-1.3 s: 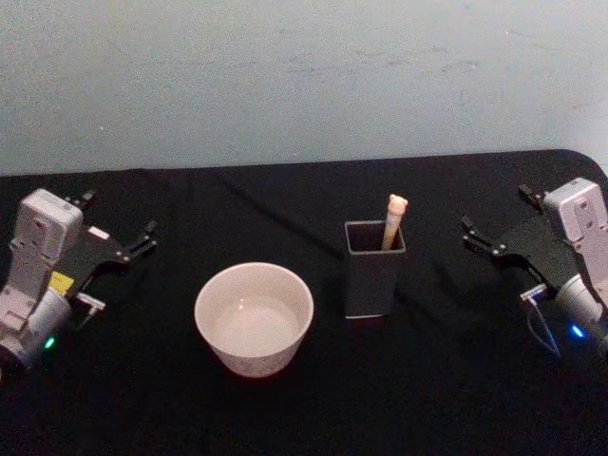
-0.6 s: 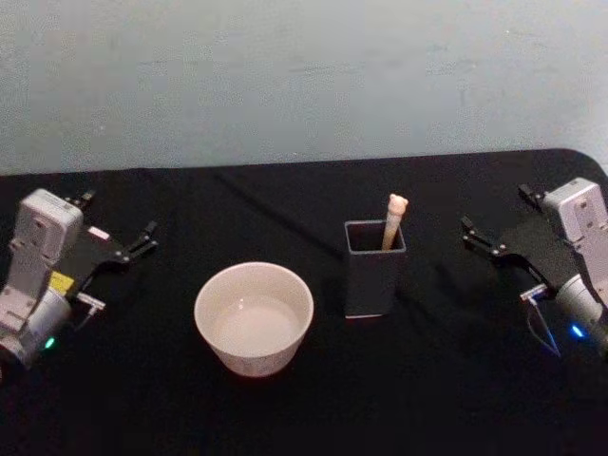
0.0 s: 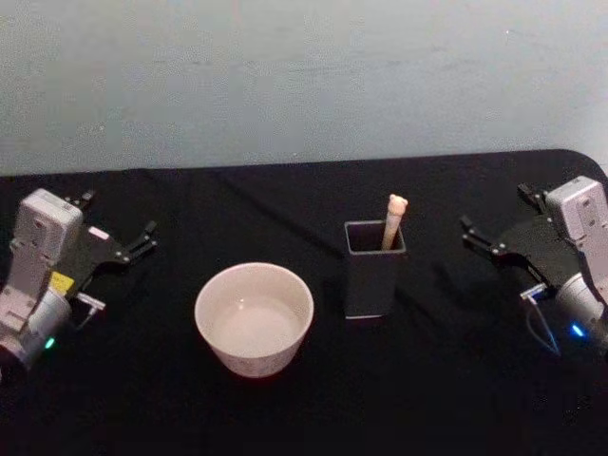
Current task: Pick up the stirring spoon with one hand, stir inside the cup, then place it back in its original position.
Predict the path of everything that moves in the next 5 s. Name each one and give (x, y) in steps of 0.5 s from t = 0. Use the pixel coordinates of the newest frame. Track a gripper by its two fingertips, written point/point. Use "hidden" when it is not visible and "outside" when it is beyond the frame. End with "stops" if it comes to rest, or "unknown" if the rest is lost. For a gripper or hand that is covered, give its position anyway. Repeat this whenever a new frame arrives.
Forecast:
robot's right gripper: (469, 220)/(524, 190) (468, 180)/(524, 155) (419, 178)/(468, 147) (382, 213)/(426, 179) (374, 217)/(417, 184) (374, 219)/(416, 188) (374, 220)/(415, 189) (374, 220)/(415, 189) (380, 213)/(407, 193) (391, 208)/(400, 201) (391, 208)/(400, 201)

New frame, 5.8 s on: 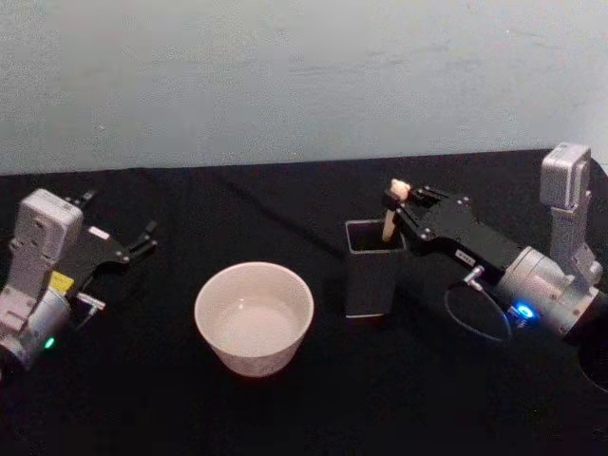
metal spoon with beige handle: (386, 234) (388, 215) (386, 192) (374, 163) (343, 169) (316, 199) (299, 232) (282, 264) (274, 285) (264, 299) (249, 303)
robot's right gripper: (391, 193)/(401, 185) (395, 172)/(404, 164) (397, 146)/(408, 138) (389, 109)/(400, 101) (356, 113)/(366, 105) (311, 152)/(320, 142) (283, 194)/(290, 183) (273, 223)/(280, 212) (263, 245)/(270, 233) (251, 263)/(257, 250) (234, 271)/(239, 258)

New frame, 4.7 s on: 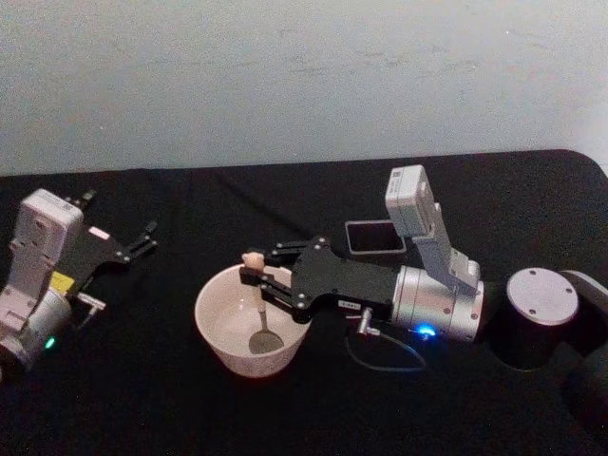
metal spoon with beige handle: (260, 304) (241, 303) (245, 287) (266, 278) (275, 290) (258, 303) (244, 294) (245, 275) (269, 264) (276, 284) (257, 302)
robot's right gripper: (247, 268)/(253, 255) (226, 266)/(232, 253) (227, 248)/(233, 236) (252, 235)/(258, 223) (270, 252)/(276, 240) (246, 272)/(252, 259) (223, 258)/(229, 245) (228, 237)/(235, 225) (257, 227)/(264, 216) (274, 248)/(280, 235) (246, 275)/(252, 261)

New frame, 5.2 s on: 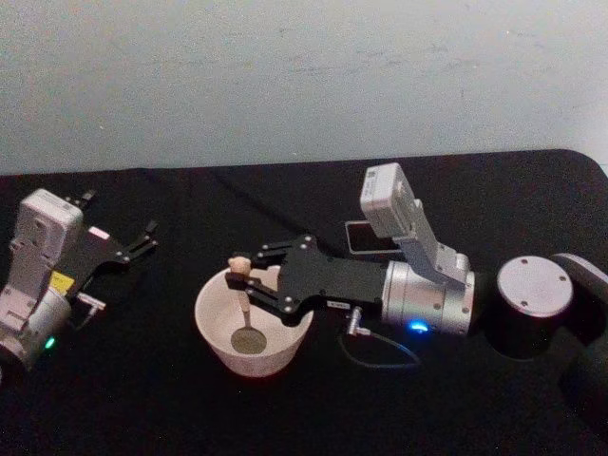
metal spoon with beige handle: (244, 307) (258, 296) (271, 285) (279, 282) (261, 304) (237, 302) (251, 300) (265, 297) (260, 307) (234, 304) (245, 256)
robot's right gripper: (233, 273)/(238, 259) (224, 243)/(230, 230) (256, 228)/(262, 216) (274, 246)/(280, 233) (250, 272)/(255, 258) (219, 266)/(224, 252) (233, 237)/(240, 225) (265, 257)/(271, 244) (256, 280)/(261, 265) (228, 277)/(233, 263) (243, 229)/(249, 215)

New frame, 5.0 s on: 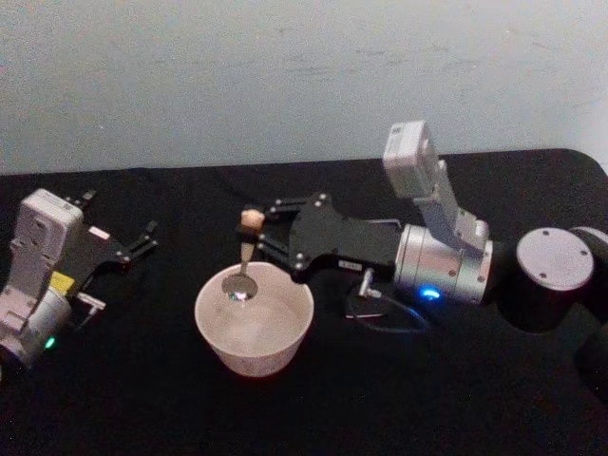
metal spoon with beige handle: (245, 256) (261, 219) (284, 213) (306, 206) (326, 194) (346, 182) (365, 179) (384, 183) (390, 202) (384, 229) (379, 246)
robot's right gripper: (243, 229)/(249, 215) (265, 187)/(272, 173) (292, 173)/(300, 161) (317, 173)/(325, 162) (332, 156)/(340, 145) (357, 142)/(366, 131) (382, 137)/(391, 126) (399, 145)/(408, 134) (402, 165)/(411, 154) (391, 193)/(399, 183) (384, 212)/(392, 202)

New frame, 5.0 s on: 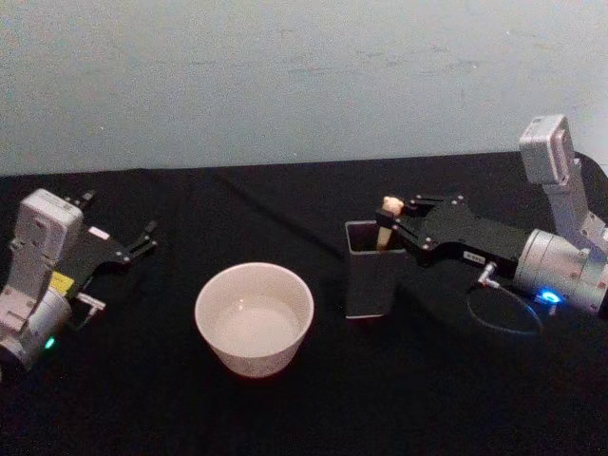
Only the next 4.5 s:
robot's right gripper: (384, 212)/(392, 202) (384, 217)/(392, 208) (384, 218)/(392, 210) (384, 218)/(392, 210) (375, 225)/(397, 201) (370, 233)/(405, 195) (398, 174)/(445, 143) (450, 168)/(509, 145) (450, 218)/(506, 194) (450, 214)/(506, 190)

